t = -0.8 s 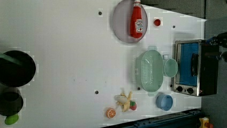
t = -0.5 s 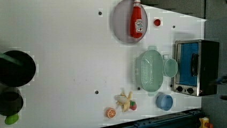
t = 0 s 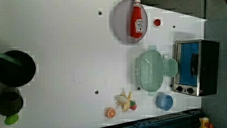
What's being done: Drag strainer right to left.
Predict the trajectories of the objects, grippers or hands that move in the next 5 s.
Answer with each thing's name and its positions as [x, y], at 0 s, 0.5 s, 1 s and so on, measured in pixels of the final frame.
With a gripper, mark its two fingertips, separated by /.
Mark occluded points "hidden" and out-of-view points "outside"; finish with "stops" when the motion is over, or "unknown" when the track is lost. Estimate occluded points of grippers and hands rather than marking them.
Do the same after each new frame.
green oval strainer: [150, 71] [150, 71] [150, 71] [150, 71] [146, 71] [139, 66] [135, 70] [128, 70] [119, 68] [107, 69] [95, 69]
black robot gripper: outside [171, 70]/[177, 85] [158, 66]/[162, 81] [147, 64]/[150, 78] [138, 69]/[140, 82] [129, 64]/[133, 79] [125, 65]/[127, 82] [117, 63]/[117, 80] [107, 62]/[108, 80] [95, 64]/[95, 83] [81, 64]/[81, 83]

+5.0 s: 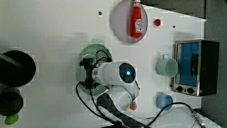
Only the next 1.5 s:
green oval strainer: [94, 69] [90, 69] [88, 69] [88, 69]
black robot gripper: [80, 64]/[79, 83] [75, 64]/[77, 83] [83, 64]/[88, 82] [98, 63]/[107, 81]

